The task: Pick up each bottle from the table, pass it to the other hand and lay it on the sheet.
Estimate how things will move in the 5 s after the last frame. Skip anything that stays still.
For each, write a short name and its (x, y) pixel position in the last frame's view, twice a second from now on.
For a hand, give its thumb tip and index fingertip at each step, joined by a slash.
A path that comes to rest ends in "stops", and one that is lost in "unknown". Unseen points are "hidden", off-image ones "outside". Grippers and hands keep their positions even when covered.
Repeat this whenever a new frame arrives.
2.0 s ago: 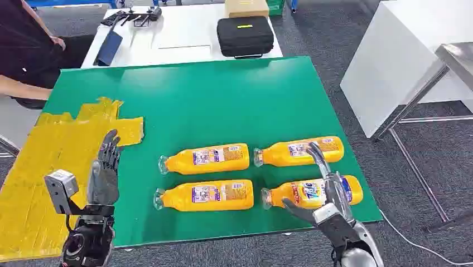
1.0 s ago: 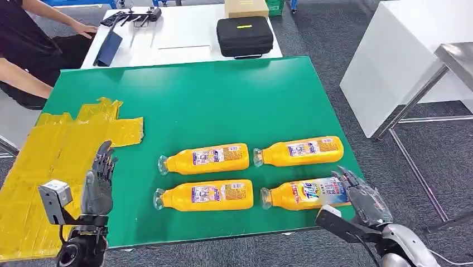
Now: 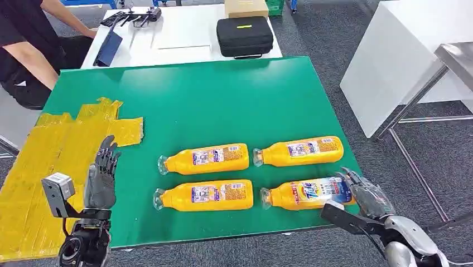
orange detergent bottle: (313, 193) (312, 193) (307, 188) (306, 187) (308, 190) (318, 203) (307, 170) (283, 105) (233, 78) (179, 101) (169, 106)
left robot hand: (92, 166)/(112, 136) (94, 165)/(112, 136) (89, 164)/(108, 134) (87, 158)/(105, 130) (86, 157)/(104, 130) (86, 162)/(105, 134) (102, 155)/(113, 127) (128, 139)/(127, 112) (150, 134)/(138, 103) (162, 131)/(145, 97) (158, 129)/(141, 97)
right robot hand: (334, 207)/(338, 173) (327, 206)/(329, 175) (321, 201)/(321, 172) (318, 204)/(323, 172) (321, 208)/(325, 174) (336, 223)/(340, 191) (323, 196)/(332, 163) (290, 141)/(309, 106) (243, 117)/(262, 81) (200, 137)/(208, 100) (190, 142)/(200, 106)

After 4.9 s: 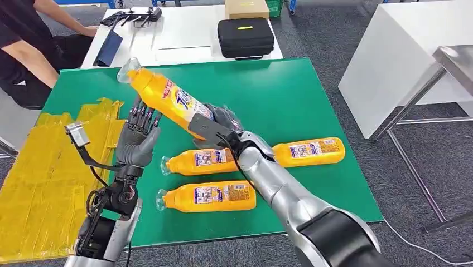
orange detergent bottle: (174, 103) (151, 118) (135, 128) (126, 139) (100, 140) (68, 141) (80, 168) (92, 170) (98, 170) (93, 173) (93, 171)
left robot hand: (158, 128)/(140, 96) (159, 130)/(141, 100) (158, 132)/(143, 107) (150, 140)/(139, 119) (121, 139)/(104, 123) (99, 147)/(57, 139) (101, 175)/(86, 152) (103, 178)/(98, 149) (107, 179)/(104, 148) (103, 180)/(95, 149) (56, 156)/(24, 141)
right robot hand: (194, 140)/(205, 105) (175, 148)/(183, 114) (163, 155)/(169, 120) (166, 166)/(171, 133) (198, 172)/(200, 137) (255, 143)/(256, 111) (266, 144)/(260, 112) (243, 167)/(238, 129) (222, 192)/(214, 152) (220, 213)/(217, 176) (222, 221)/(220, 190)
human hand on the left: outside outside (50, 56)/(54, 61) (72, 66)/(80, 64) outside (56, 79)/(60, 84) (52, 86)/(54, 93) (56, 87)/(56, 93) (59, 77)/(63, 82) (52, 82)/(58, 90) (73, 134)/(69, 146)

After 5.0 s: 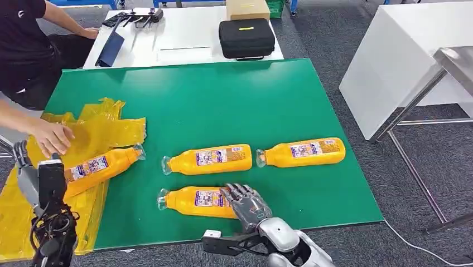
orange detergent bottle: (93, 171) (90, 148) (87, 136) (74, 94) (76, 63) (88, 49) stops
orange detergent bottle: (208, 201) (210, 202) (210, 192) (213, 144) (205, 114) (178, 111) (157, 122) (135, 147) (134, 147) (134, 147) (82, 136)
left robot hand: (56, 156)/(24, 141) (46, 155)/(14, 140) (33, 147)/(5, 148) (76, 155)/(76, 143) (107, 159)/(124, 133) (121, 153)/(141, 122) (140, 148)/(137, 121) (140, 144)/(126, 118) (138, 144)/(129, 121) (139, 142)/(131, 123) (111, 142)/(95, 111)
right robot hand: (222, 221)/(220, 190) (226, 223)/(223, 189) (225, 213)/(225, 180) (224, 180)/(234, 145) (217, 157)/(229, 120) (196, 151)/(204, 114) (174, 162)/(180, 127) (152, 178)/(160, 149) (152, 179)/(159, 150) (153, 180)/(160, 148) (188, 141)/(198, 109)
human hand on the left: (73, 134)/(69, 146) (67, 107)/(74, 115) (68, 117)/(64, 129) (61, 93)/(70, 113) (68, 72)/(83, 89) (83, 65)/(92, 76) (47, 66)/(52, 73) (37, 81)/(43, 88) (49, 92)/(50, 101) outside outside

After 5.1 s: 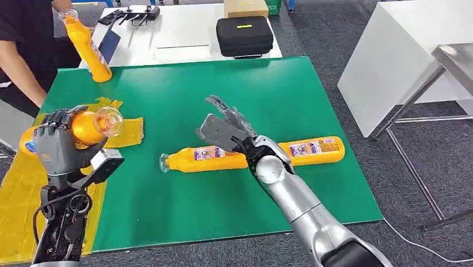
orange detergent bottle: (69, 133) (68, 156) (90, 181) (98, 170) (101, 170) (100, 162) (62, 121) (66, 77) (80, 65) stops
orange detergent bottle: (208, 160) (208, 160) (208, 160) (208, 160) (208, 161) (208, 162) (207, 164) (205, 146) (202, 110) (189, 105) (158, 122)
left robot hand: (103, 142)/(86, 108) (105, 157)/(89, 127) (118, 183)/(116, 154) (123, 180)/(122, 146) (121, 170)/(114, 137) (107, 139)/(80, 110) (98, 124)/(63, 95) (94, 130)/(80, 108) (109, 147)/(122, 122) (133, 145)/(140, 122) (163, 133)/(150, 118)
right robot hand: (197, 131)/(207, 99) (222, 118)/(220, 93) (216, 118)/(212, 98) (212, 149)/(215, 118) (222, 173)/(226, 137) (228, 178)/(228, 143) (230, 181)/(229, 149) (227, 168)/(229, 136) (224, 145)/(230, 109) (212, 145)/(219, 107) (186, 162)/(191, 122)
human hand on the left: outside outside outside (49, 99)/(49, 107) (52, 111)/(51, 122) (64, 142)/(61, 160) (56, 129)/(60, 150) (67, 93)/(78, 111) (68, 86)/(77, 101) (50, 92)/(50, 100) outside

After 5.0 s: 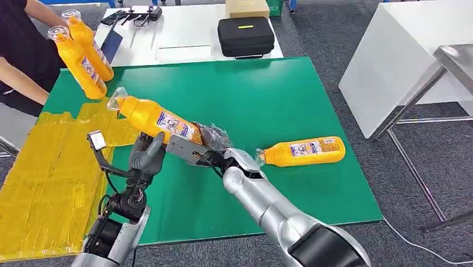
orange detergent bottle: (158, 122) (140, 136) (136, 142) (132, 132) (119, 152) (106, 173) (103, 162) (105, 163) (103, 167) (87, 127) (71, 87)
left robot hand: (163, 133)/(150, 118) (157, 133)/(146, 115) (147, 135)/(141, 118) (142, 122)/(133, 114) (134, 150)/(128, 133) (126, 178)/(123, 152) (118, 172)/(116, 142) (118, 177)/(118, 147) (92, 153)/(61, 124) stops
right robot hand: (186, 162)/(191, 122) (170, 168)/(177, 134) (163, 175)/(170, 138) (176, 170)/(182, 136) (208, 145)/(210, 110) (240, 120)/(239, 83) (251, 125)/(250, 90) (272, 155)/(275, 121) (336, 181)/(344, 148) (329, 175)/(336, 143) (321, 170)/(328, 139)
human hand on the left: outside outside (47, 91)/(47, 99) (45, 103)/(41, 117) outside outside (61, 80)/(64, 86) (44, 93)/(53, 101) (58, 119)/(55, 128) (60, 102)/(61, 111) (61, 84)/(67, 94)

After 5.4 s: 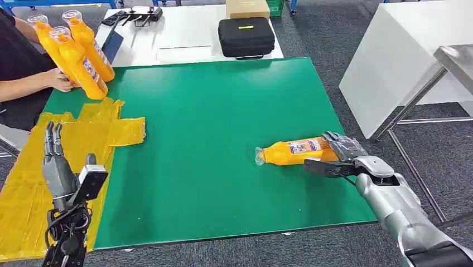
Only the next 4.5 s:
orange detergent bottle: (302, 151) (297, 151) (291, 151) (275, 145) (251, 128) (222, 113) (195, 122) (180, 129) (165, 137) (157, 142)
left robot hand: (92, 154)/(59, 123) (100, 142)/(70, 109) (103, 136)/(77, 107) (112, 146)/(107, 124) (129, 167)/(142, 145) (178, 159)/(163, 136) (186, 148)/(169, 120) (183, 143)/(164, 120) (178, 141)/(159, 118) (174, 144)/(160, 121)
right robot hand: (315, 166)/(322, 135) (308, 165)/(315, 134) (303, 164)/(311, 136) (290, 163)/(296, 136) (268, 153)/(272, 125) (239, 142)/(247, 114) (217, 153)/(224, 123) (204, 162)/(211, 131) (194, 170)/(198, 137) (188, 175)/(192, 143)
human hand on the left: (62, 70)/(72, 80) (31, 25)/(38, 37) outside outside outside (47, 69)/(56, 73) (55, 86)/(58, 91) outside outside outside

